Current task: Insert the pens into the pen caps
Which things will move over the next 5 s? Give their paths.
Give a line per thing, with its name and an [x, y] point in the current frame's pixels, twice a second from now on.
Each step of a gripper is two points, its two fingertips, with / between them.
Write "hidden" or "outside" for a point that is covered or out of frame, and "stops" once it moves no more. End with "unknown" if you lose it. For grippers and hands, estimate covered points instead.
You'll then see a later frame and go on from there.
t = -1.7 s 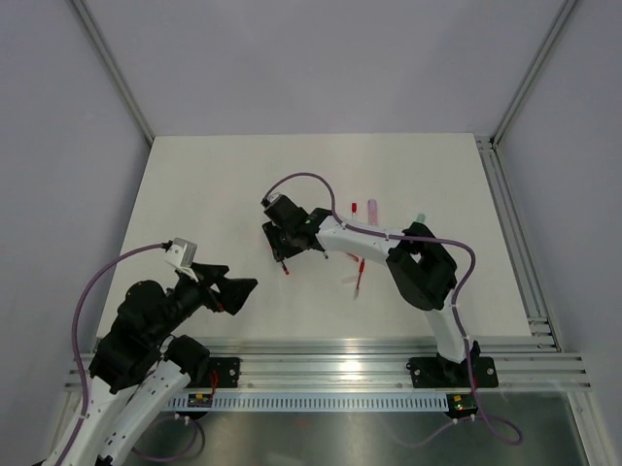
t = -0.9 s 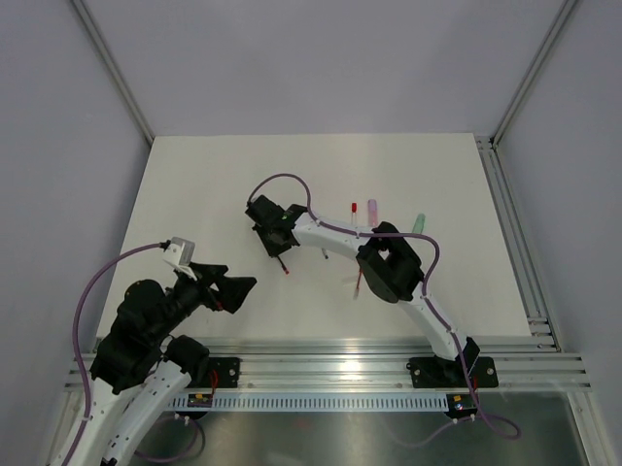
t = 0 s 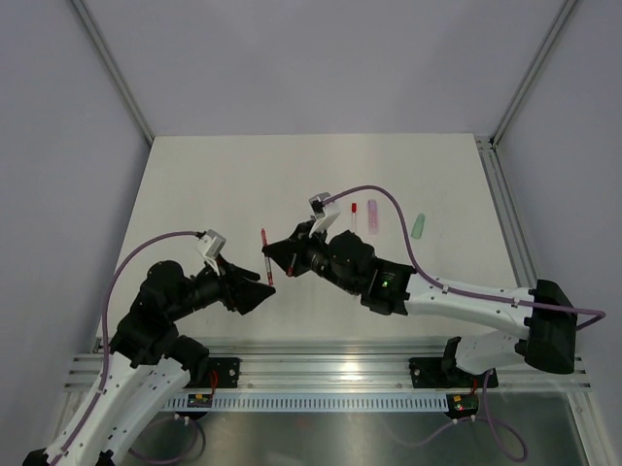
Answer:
dark red pen: [267, 257] [258, 268] [250, 272] [243, 273] [240, 276] [239, 283] stops
robot's left gripper: [260, 276]/[274, 287] [267, 282]/[272, 287] [266, 282]/[267, 283] [256, 280]/[257, 281] [252, 280]/[253, 281] [253, 288]/[253, 289] stops
robot's right gripper: [267, 246]/[267, 246] [255, 262]/[255, 262] [253, 269]/[267, 262] [330, 262]/[330, 262] [338, 280]/[347, 281] [341, 273]/[352, 275] [343, 274]/[354, 277] [344, 275]/[355, 278] [342, 275]/[347, 276] [315, 288]/[319, 287] [301, 295]/[314, 289]

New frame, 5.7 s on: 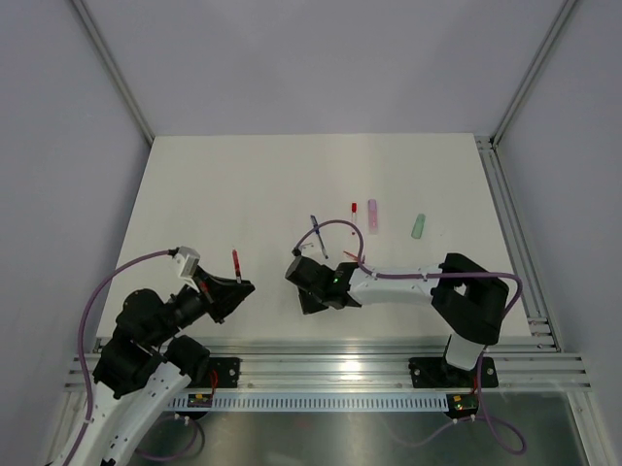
robot's right gripper: [306, 306]/[306, 306] [314, 302]/[314, 302] [317, 291]/[317, 291] [311, 269]/[311, 269] [305, 276]/[305, 276] [307, 291]/[307, 291] [310, 278]/[310, 278] [297, 272]/[301, 272] [295, 272]/[302, 271] [289, 271]/[294, 270] [293, 271]/[297, 270]

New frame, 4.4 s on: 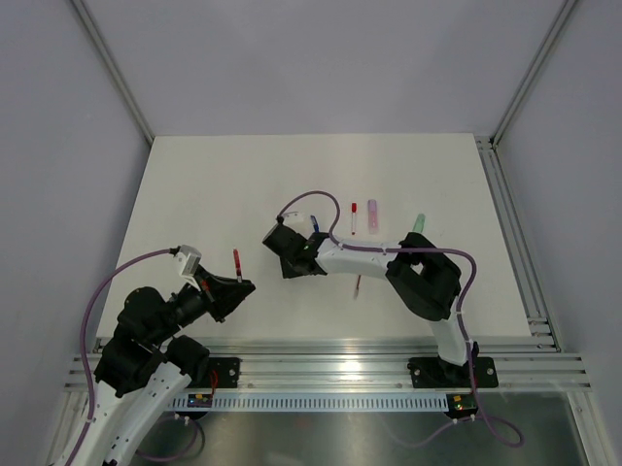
dark red pen: [239, 277] [239, 277] [239, 277] [248, 277] [256, 277] [258, 277] [258, 277] [258, 277] [258, 278] [259, 281] [262, 284]
clear pen cap: hidden hidden hidden hidden [279, 218] [271, 222] [260, 226] [258, 231] [258, 239] [261, 244] [265, 249]
robot's left gripper: [252, 283]/[253, 284] [252, 283]/[253, 284] [252, 283]/[253, 284] [259, 284]/[260, 285] [268, 286]/[269, 287] [269, 286]/[269, 287] [269, 286]/[269, 287] [268, 285]/[269, 286] [268, 287]/[269, 288] [268, 290]/[269, 290] [270, 293]/[271, 294]
robot's right gripper: [289, 271]/[294, 269] [293, 271]/[296, 270] [295, 271]/[295, 271] [304, 269]/[304, 269] [284, 222]/[284, 222] [265, 225]/[265, 225] [258, 227]/[258, 227] [257, 233]/[257, 233] [257, 239]/[257, 239] [257, 244]/[257, 244] [261, 249]/[261, 249]

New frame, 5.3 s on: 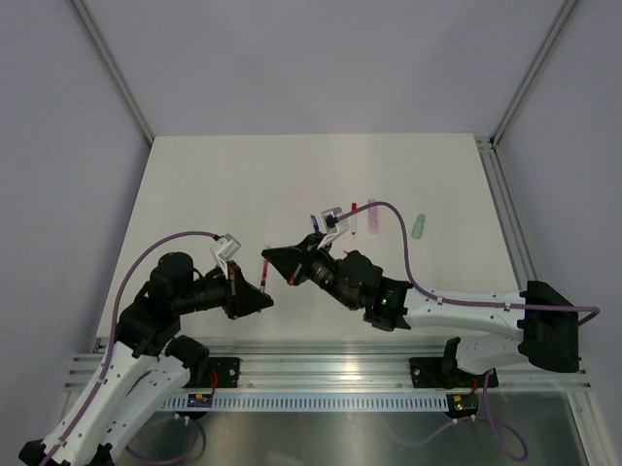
dark red pen: [263, 285] [263, 290] [263, 295] [259, 296] [267, 292] [269, 280] [274, 264] [287, 247] [297, 256] stops
clear pen cap: [267, 251] [266, 257] [269, 261] [265, 262] [270, 259] [266, 248] [269, 234] [284, 219] [294, 234] stops
robot's left gripper: [272, 297]/[273, 298] [273, 303]/[274, 304] [270, 309]/[271, 309] [266, 309]/[267, 310] [270, 308]/[271, 308] [283, 292]/[283, 292] [280, 287]/[281, 288] [253, 283]/[272, 299] [246, 273]/[268, 289] stops
robot's right gripper: [265, 254]/[265, 254] [265, 260]/[265, 260] [267, 268]/[267, 268] [264, 270]/[264, 270] [269, 269]/[269, 269] [264, 272]/[269, 270] [265, 272]/[265, 272] [287, 246]/[287, 246] [298, 253]/[298, 253] [299, 254]/[304, 254] [298, 253]/[307, 253]

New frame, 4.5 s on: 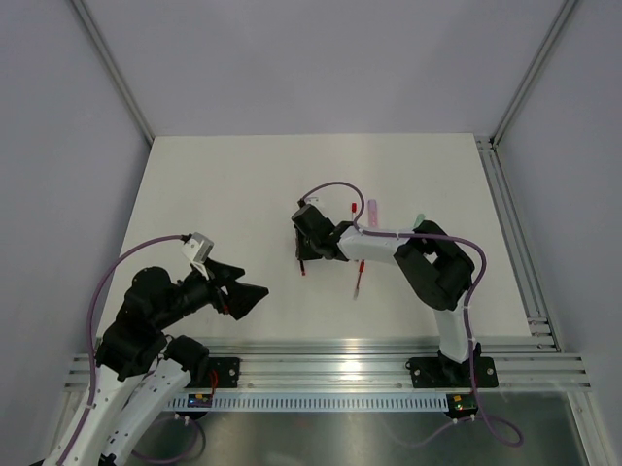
clear pen with red grip: [360, 277] [360, 277] [360, 277] [360, 277] [360, 277] [351, 272] [338, 266] [325, 259] [308, 262] [300, 262] [293, 260]
robot's left gripper: [245, 271]/[267, 288] [244, 270]/[267, 287] [244, 269]/[268, 285] [244, 269]/[267, 284] [244, 270]/[267, 285] [245, 270]/[268, 285] [266, 277]/[283, 288] [296, 285]/[307, 292] [313, 285]/[321, 289] [315, 285]/[316, 285] [307, 279]/[307, 279]
robot's right gripper: [299, 254]/[303, 254] [297, 254]/[307, 253] [337, 258]/[347, 258] [357, 272]/[367, 272] [359, 271]/[365, 272] [361, 271]/[362, 271] [371, 265]/[372, 265] [335, 256]/[336, 256] [307, 259]/[308, 259] [305, 261]/[305, 261] [330, 261]/[332, 261]

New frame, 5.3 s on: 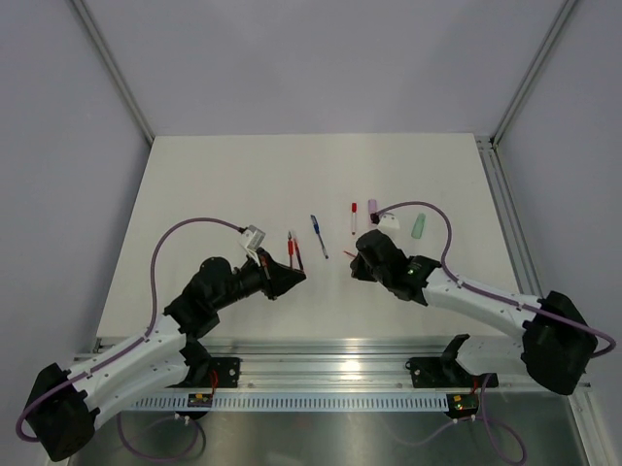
red pen cap: [351, 256] [351, 256] [351, 258] [351, 259] [361, 268] [363, 269] [362, 269] [359, 267] [358, 267] [355, 265] [339, 251]
robot's right gripper: [353, 264]/[353, 264] [353, 248]/[353, 248] [346, 246]/[346, 246] [348, 254]/[348, 254] [359, 268]/[359, 268] [354, 257]/[360, 257] [362, 265]/[370, 265] [361, 265]/[364, 265] [359, 262]/[359, 262] [362, 258]/[362, 258] [342, 253]/[342, 253]

